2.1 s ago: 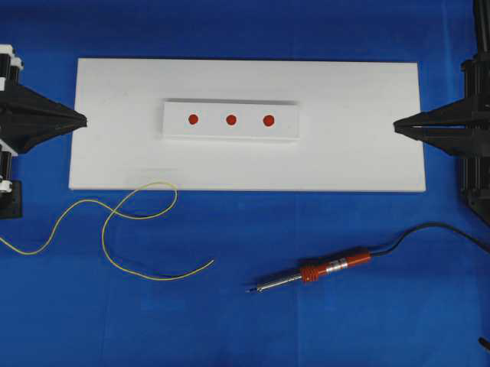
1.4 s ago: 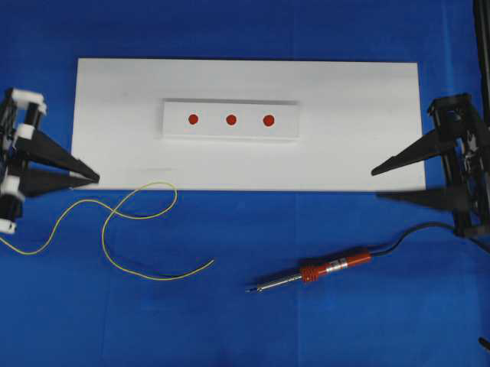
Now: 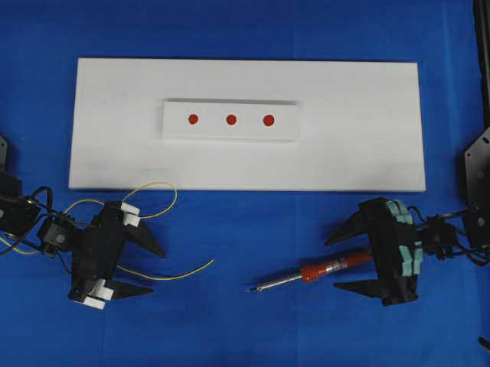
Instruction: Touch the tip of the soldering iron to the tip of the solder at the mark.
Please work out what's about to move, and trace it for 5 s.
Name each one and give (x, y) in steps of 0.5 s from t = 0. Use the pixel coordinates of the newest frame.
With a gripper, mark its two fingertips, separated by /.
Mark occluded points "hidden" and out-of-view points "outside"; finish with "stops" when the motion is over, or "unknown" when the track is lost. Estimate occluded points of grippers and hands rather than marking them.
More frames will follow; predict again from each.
red-handled soldering iron: (315, 271) (315, 265) (320, 240) (325, 214) (328, 180) (327, 133) (325, 104) (323, 104) (320, 104) (300, 108) (272, 114)
yellow solder wire: (108, 227) (109, 227) (105, 220) (102, 212) (99, 203) (96, 189) (97, 181) (100, 181) stops
robot's left gripper: (160, 258)/(144, 298) (157, 279)/(156, 283) (153, 279)/(151, 283) (134, 266)/(133, 271) (128, 180)/(128, 184) (122, 134)/(123, 139) (141, 135)/(142, 140) (155, 143)/(156, 147) (156, 149)/(157, 154) stops
robot's right gripper: (339, 289)/(331, 241) (328, 272)/(328, 265) (331, 275)/(330, 269) (341, 250)/(339, 243) (341, 165)/(341, 158) (342, 113)/(343, 106) (335, 112)/(336, 105) (335, 112)/(336, 106) (331, 112)/(332, 105) (312, 110)/(313, 104) (275, 119)/(276, 113)

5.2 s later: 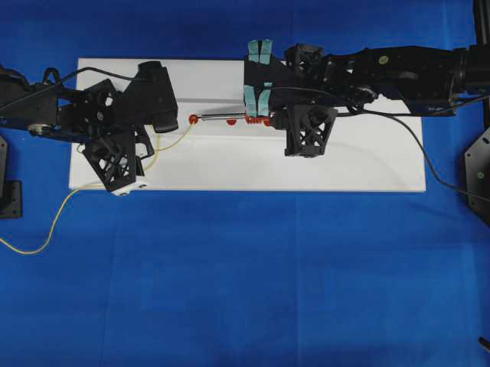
red-handled soldering iron: (260, 117) (260, 117) (260, 117) (260, 117) (260, 117) (260, 117) (260, 117) (266, 113) (283, 105) (298, 99) (303, 98)
yellow solder wire: (101, 182) (101, 182) (101, 182) (101, 182) (101, 182) (101, 182) (95, 180) (88, 178) (89, 178) (93, 179) (107, 179)
robot's left gripper: (155, 150)/(156, 155) (155, 150)/(156, 155) (155, 151)/(156, 155) (155, 150)/(156, 155) (155, 151)/(156, 155) (155, 150)/(156, 155) (134, 155)/(135, 159) (116, 153)/(116, 157) (114, 153)/(115, 157) (134, 154)/(135, 159) (190, 146)/(191, 151)
robot's right gripper: (270, 121)/(270, 115) (270, 122)/(271, 116) (270, 122)/(271, 116) (270, 122)/(271, 116) (270, 122)/(271, 116) (270, 122)/(271, 116) (270, 122)/(271, 116) (269, 119)/(270, 113) (306, 109)/(307, 103) (310, 105)/(311, 99) (314, 107)/(315, 100)

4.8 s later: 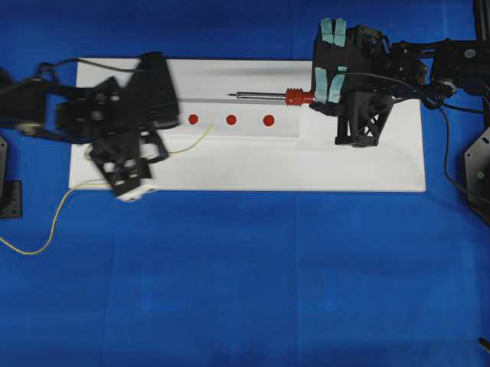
red-handled soldering iron: (301, 97) (305, 99) (306, 101) (302, 107) (297, 115) (298, 116) stops
robot's left gripper: (172, 152)/(173, 156) (195, 149)/(196, 153) stops
robot's right gripper: (311, 105)/(313, 98) (316, 107)/(317, 101) (317, 107)/(318, 101) (312, 116)/(313, 110) (308, 123)/(309, 117) stops

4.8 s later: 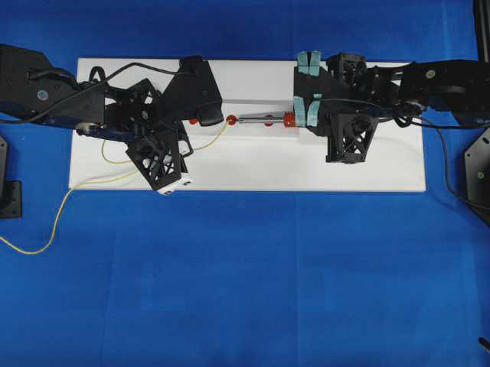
red-handled soldering iron: (298, 119) (298, 119) (298, 119) (333, 113) (348, 112) (348, 114) (348, 115) (346, 119) (341, 121) stops
yellow solder wire: (110, 177) (109, 177) (103, 180) (103, 180) (110, 179) (132, 174) stops
robot's left gripper: (195, 150)/(196, 154) (194, 148)/(195, 152) (171, 146)/(173, 151) (172, 146)/(173, 151) (194, 149)/(196, 153) (244, 155)/(245, 159) (240, 150)/(241, 154) stops
robot's right gripper: (309, 126)/(310, 120) (309, 126)/(310, 120) (308, 126)/(309, 120) (344, 118)/(345, 111) (358, 120)/(359, 114) (359, 121)/(360, 114) (359, 123)/(360, 117) (356, 126)/(357, 120) (351, 128)/(352, 122) stops

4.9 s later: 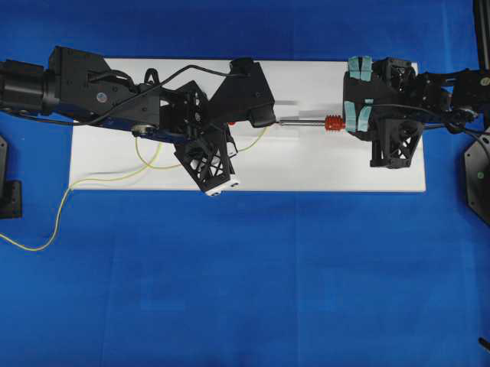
red-handled soldering iron: (339, 123) (339, 123) (339, 123) (339, 123) (339, 123) (339, 123) (339, 121) (365, 113) (362, 164) (345, 241) (328, 266)
yellow solder wire: (130, 174) (130, 174) (130, 174) (130, 174) (130, 174) (124, 176) (117, 178) (111, 178) (105, 205) (109, 232) (111, 233)
robot's left gripper: (238, 151)/(240, 155) (238, 151)/(240, 155) (238, 151)/(240, 155) (238, 151)/(240, 155) (238, 152)/(240, 156) (222, 150)/(224, 154) (206, 151)/(207, 155) (193, 151)/(194, 155) (178, 208)/(178, 213) (165, 300)/(164, 305) (171, 293)/(170, 297)
robot's right gripper: (350, 131)/(351, 125) (350, 130)/(351, 124) (350, 130)/(351, 124) (350, 131)/(351, 125) (350, 130)/(351, 124) (350, 130)/(350, 124) (349, 128)/(350, 122) (375, 122)/(376, 116) (373, 175)/(374, 168) (360, 249)/(358, 242) (339, 269)/(337, 263)

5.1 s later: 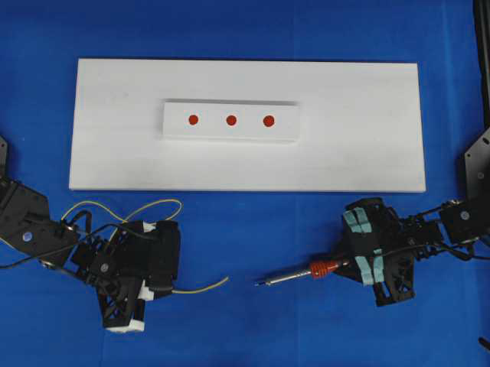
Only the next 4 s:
robot's left gripper: (172, 290)/(171, 295) (174, 276)/(171, 305) (170, 252)/(160, 301) (152, 173)/(139, 227) (81, 136)/(70, 191) (65, 137)/(55, 189) stops
robot's right gripper: (338, 271)/(336, 264) (337, 280)/(334, 256) (341, 278)/(330, 226) (391, 178)/(387, 117) (421, 170)/(420, 113) (407, 180)/(405, 125) stops

